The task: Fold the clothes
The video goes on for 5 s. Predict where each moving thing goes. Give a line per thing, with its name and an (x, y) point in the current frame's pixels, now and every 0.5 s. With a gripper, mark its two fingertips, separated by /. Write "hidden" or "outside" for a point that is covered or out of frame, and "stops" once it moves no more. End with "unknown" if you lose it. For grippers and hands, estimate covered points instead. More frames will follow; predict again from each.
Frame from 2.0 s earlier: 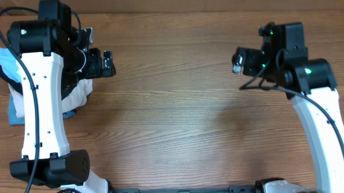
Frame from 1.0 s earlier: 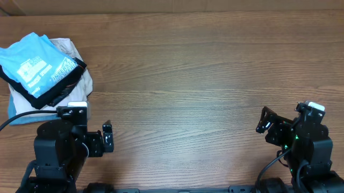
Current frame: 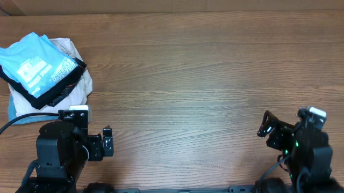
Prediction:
robot's left gripper: (74, 129)/(109, 128) (74, 129)/(109, 128) (74, 129)/(109, 128) (74, 129)/(109, 128) (74, 129)/(109, 128) (70, 133)/(105, 132) (82, 126)/(113, 124) (85, 111)/(115, 109) (88, 114)/(118, 112) stops
robot's right gripper: (266, 113)/(296, 124) (257, 110)/(286, 112) (248, 109)/(276, 107) stops

